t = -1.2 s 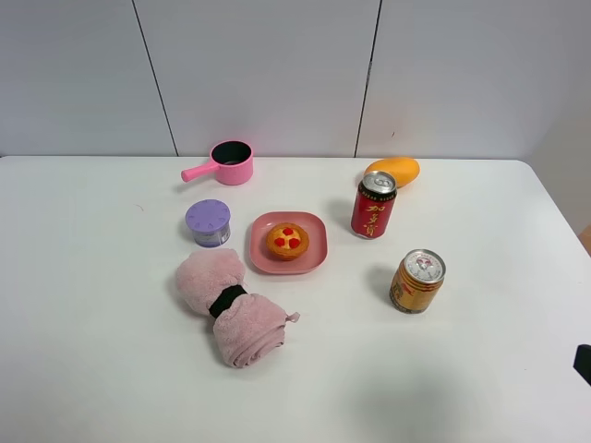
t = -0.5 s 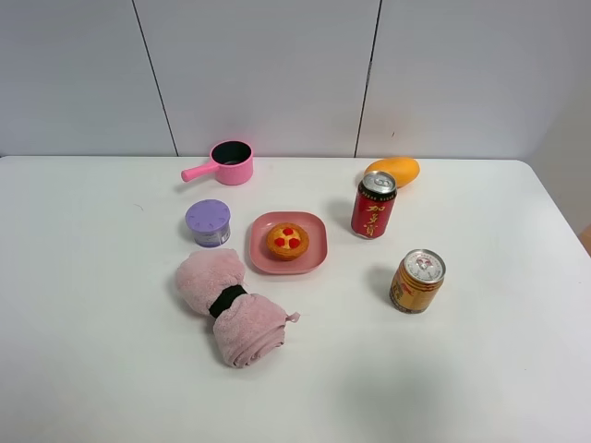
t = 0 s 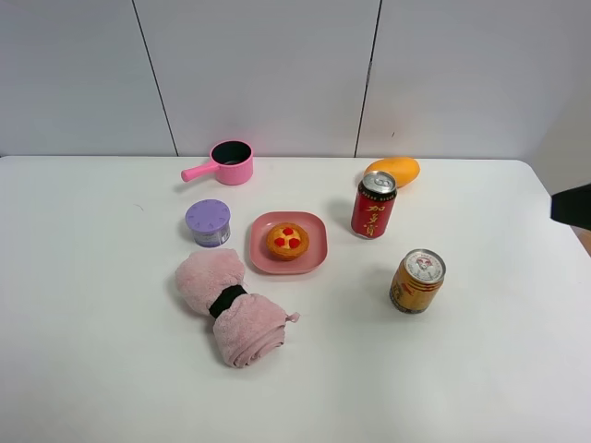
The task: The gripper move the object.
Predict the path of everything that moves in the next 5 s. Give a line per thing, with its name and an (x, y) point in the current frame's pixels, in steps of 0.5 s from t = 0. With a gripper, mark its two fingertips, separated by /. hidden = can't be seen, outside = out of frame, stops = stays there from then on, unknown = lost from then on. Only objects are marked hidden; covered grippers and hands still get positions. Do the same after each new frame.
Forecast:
gold drink can: (417, 281) (417, 281) (417, 281) (419, 281) (422, 281) (329, 237) (236, 194) (153, 217) (127, 288) (131, 314) (128, 317)
black robot gripper: outside (456, 236)/(520, 241) (399, 247)/(458, 244) (403, 271)/(457, 267) (404, 284)/(450, 280) (310, 240)/(357, 228) (215, 196)/(265, 177) (131, 223)/(179, 194) (104, 301)/(147, 261) (111, 330)/(150, 290) (109, 335)/(148, 295)

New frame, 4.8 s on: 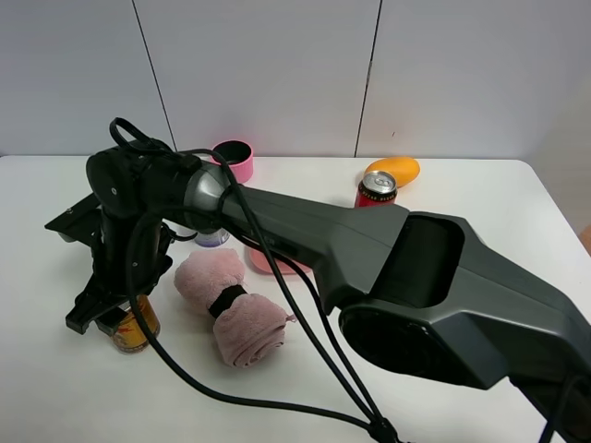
black robot gripper: (108, 335)/(148, 295) (109, 335)/(148, 295) (91, 299)/(140, 248) (77, 256)/(129, 200) outside outside outside outside outside outside outside

